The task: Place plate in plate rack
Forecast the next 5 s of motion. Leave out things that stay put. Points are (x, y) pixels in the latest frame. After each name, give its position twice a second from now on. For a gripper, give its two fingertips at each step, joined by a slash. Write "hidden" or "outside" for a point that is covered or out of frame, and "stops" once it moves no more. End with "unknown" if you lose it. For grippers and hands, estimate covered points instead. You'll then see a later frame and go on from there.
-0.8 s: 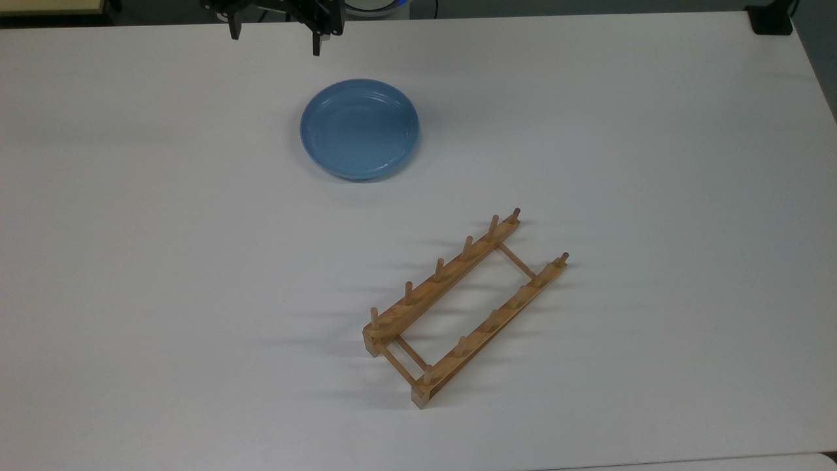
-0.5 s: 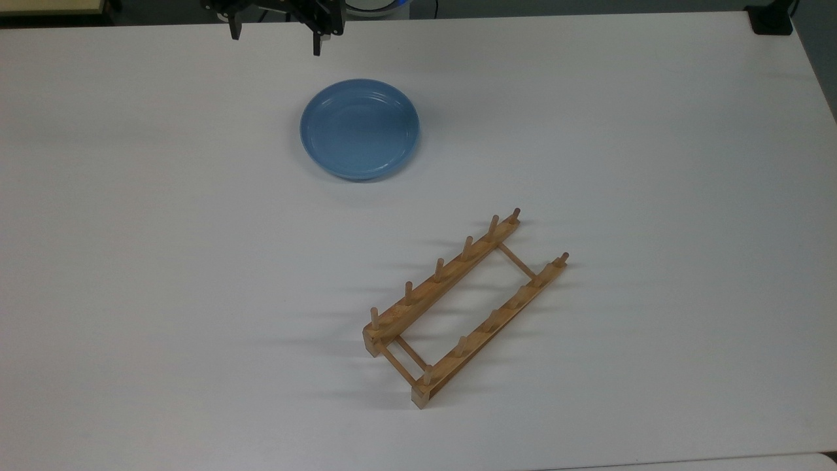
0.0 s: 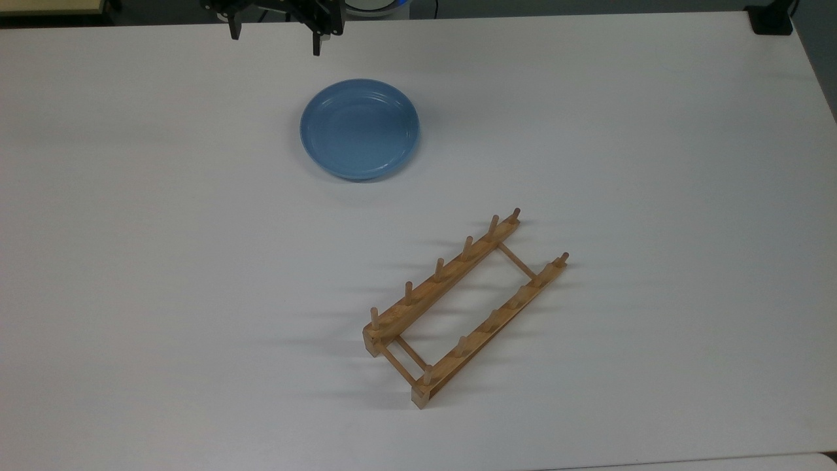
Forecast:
blue plate: (360, 130) (360, 130) (360, 130) (360, 130) (359, 130) (356, 131) (346, 142) (340, 146) (336, 126) (364, 133) (433, 213)
gripper: (242, 34)/(314, 51) (221, 37)/(294, 49) (225, 65)/(291, 63) (251, 112)/(305, 107) (286, 142)/(309, 138) (296, 144)/(302, 143) (286, 146)/(290, 146) (272, 145)/(275, 145) (267, 119)/(270, 119) (281, 111)/(285, 110) (345, 171)/(350, 172)

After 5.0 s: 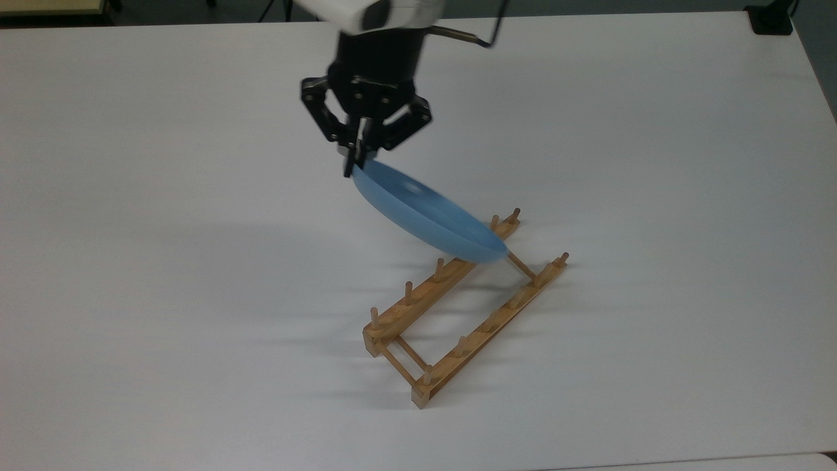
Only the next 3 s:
blue plate: (430, 211) (474, 254) (496, 268) (502, 273) (493, 268) stops
gripper: (343, 169)/(347, 170) (398, 203)/(402, 204) (427, 213)/(430, 214) (438, 227)/(442, 228) (437, 228)/(447, 233) (422, 201)/(482, 231) (416, 161)/(487, 183)

